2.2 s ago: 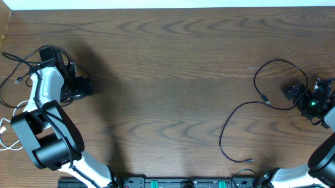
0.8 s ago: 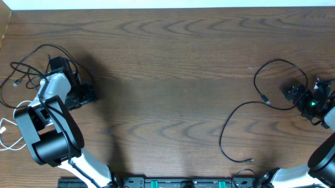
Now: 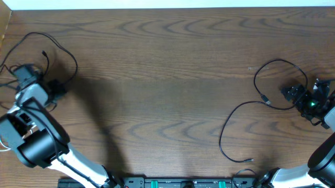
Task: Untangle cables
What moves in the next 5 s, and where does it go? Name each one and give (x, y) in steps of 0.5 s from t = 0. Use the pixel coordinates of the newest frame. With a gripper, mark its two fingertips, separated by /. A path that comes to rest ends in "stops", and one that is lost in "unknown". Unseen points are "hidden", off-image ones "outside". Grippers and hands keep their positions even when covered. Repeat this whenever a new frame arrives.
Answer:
black USB cable: (263, 106) (263, 106) (263, 106) (263, 106) (263, 106) (263, 106) (263, 106) (263, 106) (263, 106) (263, 106) (255, 100)
left gripper: (41, 99)/(64, 89) (30, 103)/(51, 90) (32, 93)/(54, 79) (42, 88)/(67, 75) (94, 82)/(126, 79) (138, 81)/(167, 88) (177, 98)/(202, 115) (201, 108)/(221, 126) (205, 109)/(224, 128) (214, 112)/(227, 131) (212, 107)/(216, 113)

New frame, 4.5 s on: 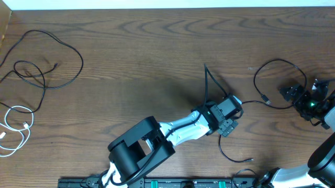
long black cable: (37, 71) (37, 71) (37, 71) (37, 71) (37, 71) (33, 71) (29, 72) stops
black USB cable: (263, 106) (255, 100) (223, 84) (185, 65) (148, 45) (126, 51) (104, 57) (82, 63) (84, 62) stops
left gripper: (214, 112)/(227, 131) (212, 107)/(216, 113) (185, 93)/(187, 96) (150, 77)/(154, 79) (116, 61)/(120, 62) (94, 68)/(98, 67) (72, 75)/(76, 73) (49, 81)/(54, 79) (77, 67)/(96, 64) (96, 60)/(123, 58) (97, 60)/(124, 59)

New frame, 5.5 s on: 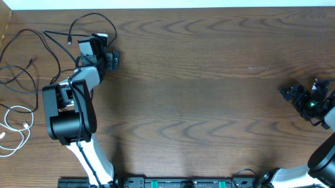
black USB cable: (84, 61) (84, 61) (84, 61) (52, 78) (45, 83) stops
left gripper: (96, 61)/(117, 61) (97, 62)/(110, 61) (98, 63)/(103, 62) (63, 74)/(67, 71) (55, 73)/(73, 63) (70, 75)/(97, 65) (87, 77)/(117, 70) (99, 79)/(130, 75) (106, 80)/(138, 78) (106, 80)/(138, 78) (99, 84)/(132, 81)
right gripper: (281, 91)/(302, 109) (281, 91)/(302, 109) (281, 91)/(302, 109) (281, 91)/(302, 109) (281, 91)/(302, 108) (276, 85)/(299, 102) (266, 80)/(291, 93) (249, 78)/(278, 84) (240, 77)/(271, 79) stops

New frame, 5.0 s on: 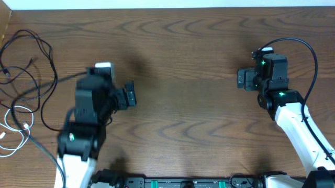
left gripper: (99, 84)/(132, 81) (99, 95)/(130, 95) (106, 102)/(134, 103) (108, 104)/(136, 106) stops
right gripper: (240, 79)/(271, 80) (240, 79)/(271, 80) (240, 79)/(271, 80) (240, 79)/(271, 80) (240, 79)/(271, 80) (240, 79)/(271, 80) (239, 80)/(270, 81) (245, 85)/(277, 87) (253, 89)/(286, 93) (253, 98)/(284, 101) (253, 101)/(284, 102)

